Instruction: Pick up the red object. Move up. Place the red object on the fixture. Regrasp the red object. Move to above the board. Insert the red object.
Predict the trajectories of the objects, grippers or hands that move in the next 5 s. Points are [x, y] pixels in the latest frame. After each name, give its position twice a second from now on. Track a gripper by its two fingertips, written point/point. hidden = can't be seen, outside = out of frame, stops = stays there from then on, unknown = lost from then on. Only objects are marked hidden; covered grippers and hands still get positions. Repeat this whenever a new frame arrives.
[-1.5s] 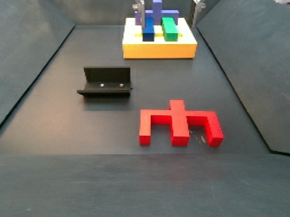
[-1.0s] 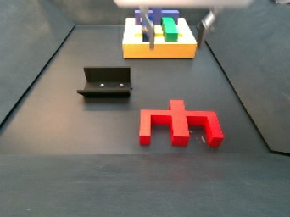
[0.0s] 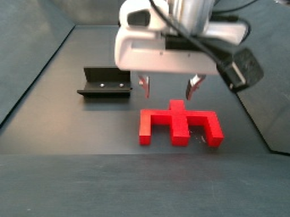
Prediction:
red three-pronged block: [180, 122] [179, 122] [179, 122] [178, 122] [178, 120] [179, 121] [178, 119] [168, 105] [157, 91] [138, 77] [119, 67]
gripper: [147, 94]/[185, 96] [153, 105]/[189, 107] [155, 107]/[190, 109] [165, 109]/[181, 109] [164, 107]/[180, 107] [165, 108]/[181, 108] [166, 108]/[182, 109] [168, 92]/[185, 92] [153, 80]/[170, 81] [133, 62]/[150, 65] [114, 53]/[131, 56]

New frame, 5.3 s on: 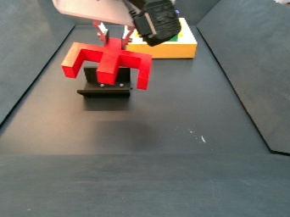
red three-pronged block: [109, 62] [96, 57] [92, 51] [93, 54] [94, 58] [98, 62] [104, 68] [107, 73] stops
gripper: [105, 47]/[122, 50] [94, 41]/[110, 45] [87, 37]/[103, 38] [81, 37]/[97, 37] [80, 37]/[96, 37] [91, 40]/[107, 41] [96, 50]/[112, 51] [88, 53]/[122, 54] [85, 41]/[119, 44] [85, 42]/[119, 45] [86, 44]/[120, 47]

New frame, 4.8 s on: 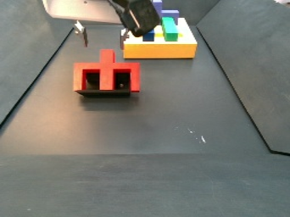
gripper: [86, 43]/[120, 46] [85, 45]/[120, 47] [87, 44]/[121, 46] [83, 42]/[118, 43] [84, 51]/[119, 51] [89, 53]/[123, 54] [89, 60]/[122, 61] [88, 62]/[121, 62] [97, 62]/[112, 62] [99, 60]/[114, 60] [101, 59]/[116, 59]

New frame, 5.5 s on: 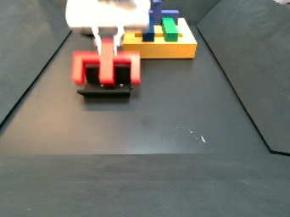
red three-pronged block: [106, 63] [101, 26] hidden hidden hidden hidden hidden hidden [162, 4] [163, 9] [159, 8]
gripper: [100, 52]/[114, 52] outside outside outside outside outside outside outside outside [157, 0]/[169, 0] outside

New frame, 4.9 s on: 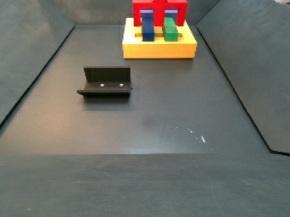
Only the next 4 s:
red three-pronged block: [160, 8] [159, 11] [159, 10] [159, 10] [160, 11] [160, 14] [160, 17] [161, 20] [160, 22]
gripper: outside [152, 1]/[165, 1] [152, 1]/[165, 1] outside [153, 0]/[166, 0] [152, 2]/[164, 2] [153, 7]/[165, 7] [154, 10]/[166, 10] [153, 12]/[165, 11]

